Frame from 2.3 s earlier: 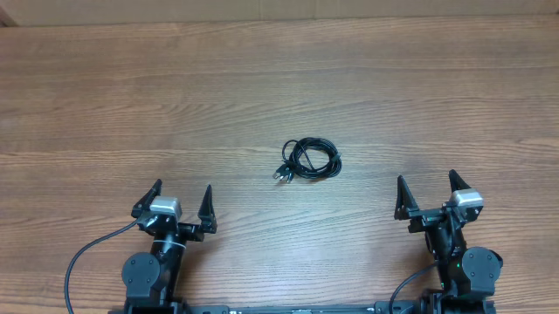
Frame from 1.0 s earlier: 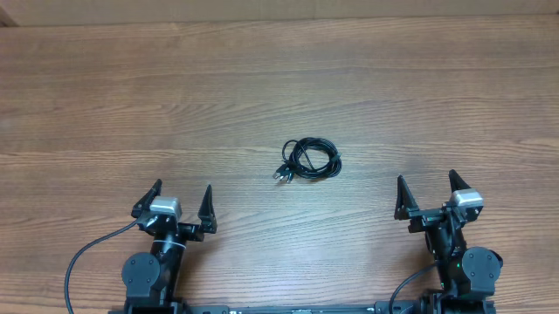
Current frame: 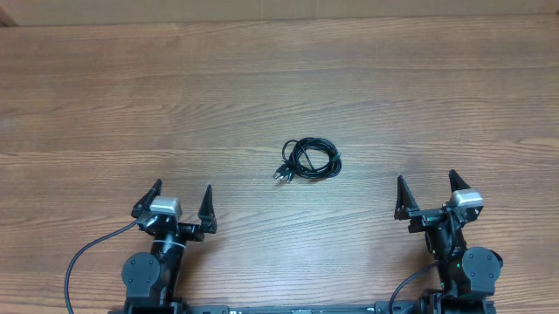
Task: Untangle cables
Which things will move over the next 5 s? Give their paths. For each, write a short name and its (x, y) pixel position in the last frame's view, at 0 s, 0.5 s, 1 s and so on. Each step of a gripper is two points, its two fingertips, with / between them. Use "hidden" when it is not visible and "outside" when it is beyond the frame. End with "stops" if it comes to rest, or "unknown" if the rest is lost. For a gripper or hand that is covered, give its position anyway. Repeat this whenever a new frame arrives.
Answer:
robot's left gripper: (163, 182)/(208, 185) (163, 182)/(208, 185) (162, 182)/(208, 185) (163, 182)/(208, 185) (162, 182)/(208, 185) (163, 182)/(208, 185) (163, 182)/(208, 185) (163, 182)/(208, 185) (161, 182)/(207, 185) (164, 182)/(209, 186) (133, 192)/(193, 204)

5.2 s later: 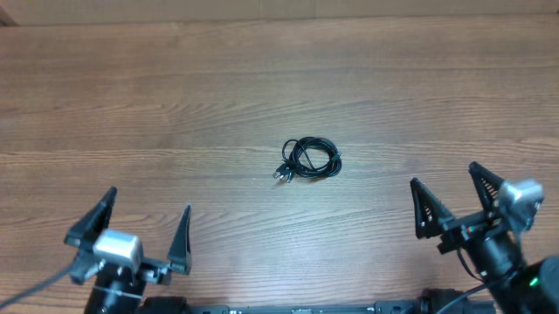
robot's left gripper: (119, 188)/(186, 203) (182, 128)/(228, 149) (221, 159)/(251, 150) (239, 191)/(269, 172) (249, 198)/(284, 184) (248, 175)/(289, 163) (283, 169)/(307, 161) (273, 170)/(314, 157) (285, 166)/(310, 157) (292, 165)/(305, 160) (296, 168)/(307, 164)
robot's right gripper: (415, 180)/(468, 165) (398, 144)/(440, 151) (381, 158)/(418, 174) (371, 157)/(403, 175) (378, 157)/(378, 157) (370, 146)/(400, 163) (370, 137)/(401, 153) stops

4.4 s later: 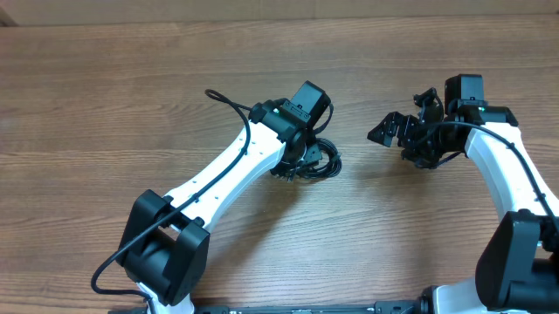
black cable bundle: (310, 160) (311, 160) (311, 160) (305, 161) (289, 162) (276, 163) (277, 161) (279, 160) (281, 161) (283, 163) (285, 166)
robot's left gripper: (291, 165)/(306, 159) (295, 167)/(307, 163) (298, 174)/(304, 172) (295, 176)/(301, 174) (272, 164)/(277, 163) (233, 157)/(245, 156) (237, 161)/(249, 158) (238, 162)/(258, 155) (247, 165)/(268, 158) (260, 164)/(267, 162) (263, 160)/(263, 160)

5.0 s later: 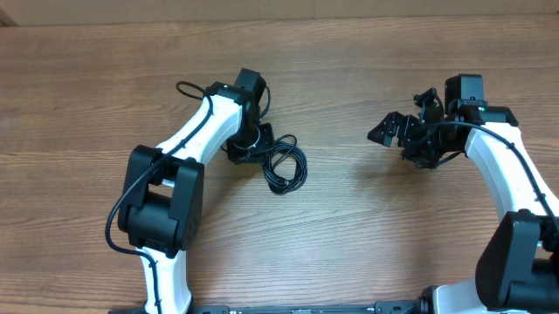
black cable bundle: (285, 166) (285, 165) (285, 163) (287, 162) (287, 162) (289, 163) (294, 168) (297, 172) (299, 173) (300, 174) (303, 177)
robot's left gripper: (263, 160)/(263, 160) (262, 158)/(265, 157) (258, 156)/(265, 155) (257, 157)/(267, 156) (260, 157)/(269, 156) (267, 156)/(267, 156) (279, 160)/(279, 160) (285, 162)/(285, 162) (286, 162)/(290, 163) (289, 164)/(289, 164) (294, 169)/(294, 169)
robot's right gripper: (370, 137)/(401, 153) (371, 135)/(401, 149) (366, 142)/(382, 151) (315, 173)/(327, 177) (294, 174)/(310, 179) (287, 182)/(302, 185) (289, 184)/(300, 186) (294, 189)/(302, 191) (292, 192)/(300, 194) (295, 193)/(295, 193) (301, 177)/(301, 177)

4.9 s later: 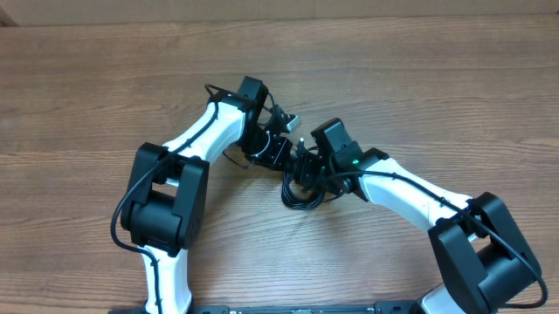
black cable bundle: (302, 178) (305, 172) (305, 172) (304, 172) (305, 171) (307, 170) (299, 169) (292, 167) stops
robot's left gripper: (293, 169)/(293, 169) (295, 165)/(295, 165) (294, 164)/(294, 164) (294, 164)/(294, 164) (294, 164)/(294, 164) (292, 163)/(292, 163) (272, 162)/(272, 162) (265, 162)/(266, 162) (265, 162)/(265, 162) (269, 162)/(269, 162) (270, 162)/(270, 162)
robot's right gripper: (299, 178)/(299, 178) (302, 167)/(304, 167) (334, 150)/(344, 158) (334, 154)/(343, 161) (330, 161)/(330, 161) (340, 149)/(340, 149) (348, 167)/(348, 168) (341, 140)/(357, 146) (322, 140)/(337, 144) (337, 130)/(337, 130) (329, 152)/(329, 152)

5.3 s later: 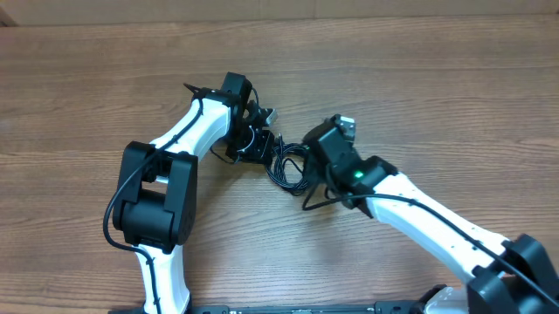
black cable bundle: (293, 165) (292, 165) (293, 168) (297, 167) (300, 163) (303, 159) (294, 156) (282, 155) (283, 151) (286, 153) (293, 156)
robot's left gripper: (270, 162)/(270, 162) (264, 164)/(277, 165) (280, 169)/(290, 170) (277, 172)/(278, 172) (289, 160)/(290, 160) (293, 159)/(294, 159) (277, 154)/(277, 153) (277, 153)/(277, 153) (282, 151)/(282, 151) (285, 152)/(285, 152) (279, 152)/(279, 152)
robot's right gripper: (318, 160)/(318, 160) (317, 149)/(317, 149) (325, 149)/(325, 149) (320, 156)/(322, 156) (304, 143)/(320, 144) (323, 173)/(344, 177) (310, 166)/(324, 173) (291, 169)/(300, 176) (300, 162)/(304, 166) (329, 172)/(329, 172) (360, 186)/(360, 186)

